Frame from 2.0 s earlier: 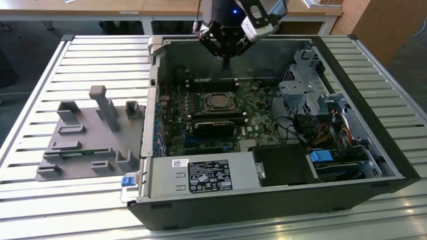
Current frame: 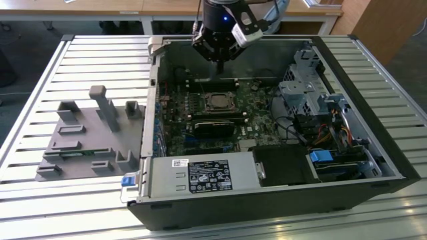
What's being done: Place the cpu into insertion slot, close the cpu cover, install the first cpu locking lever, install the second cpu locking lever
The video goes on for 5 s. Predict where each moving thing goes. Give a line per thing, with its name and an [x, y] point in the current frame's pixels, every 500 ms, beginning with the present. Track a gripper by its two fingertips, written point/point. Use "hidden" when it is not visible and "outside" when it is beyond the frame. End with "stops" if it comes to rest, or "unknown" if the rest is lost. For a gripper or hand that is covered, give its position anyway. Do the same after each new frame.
gripper: [219, 76]/[218, 76] [215, 78]/[214, 78] [214, 78]/[213, 78] [213, 78]/[212, 78] [212, 78]/[211, 78] [211, 79]/[210, 79] [209, 79]/[208, 79] [207, 79]/[206, 79] [205, 80]/[204, 80] stops

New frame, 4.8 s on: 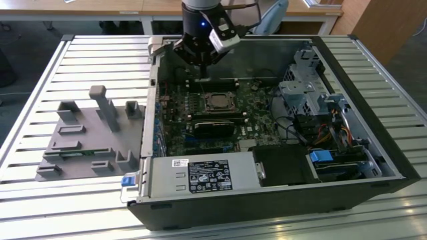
gripper: [203, 80]/[202, 80] [201, 80]/[200, 80] [200, 81]/[199, 81] [198, 81]/[197, 81] [197, 82]/[196, 82] [197, 82]/[196, 82] stops

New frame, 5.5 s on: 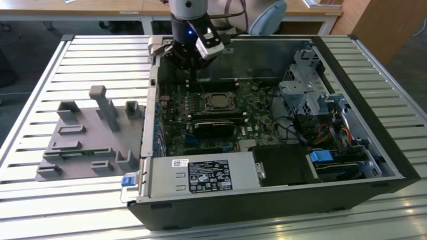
metal CPU locking lever: [202, 86] [202, 86] [202, 86] [202, 86] [202, 86] [202, 86] [202, 86] [202, 86] [202, 86] [204, 85] [213, 87]
gripper: [193, 83]/[192, 83] [193, 84]/[192, 84] [193, 84]/[192, 84] [193, 84]/[192, 84] [193, 84]/[192, 84] [193, 84]/[192, 84] [193, 84]/[192, 84] [194, 84]/[193, 84] [197, 84]/[196, 84] [201, 84]/[200, 84] [205, 83]/[205, 83]

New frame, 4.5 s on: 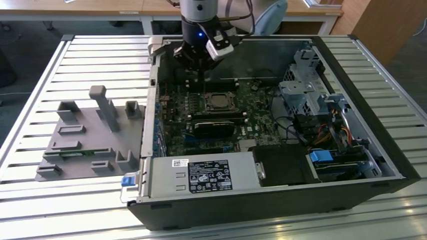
metal CPU locking lever: [204, 85] [213, 87] [216, 88] stops
gripper: [201, 84]/[200, 84] [205, 83]/[205, 83] [209, 83]/[209, 83] [210, 84]/[210, 84] [210, 83]/[210, 83] [212, 83]/[211, 83] [214, 83]/[213, 83] [215, 84]/[214, 84] stops

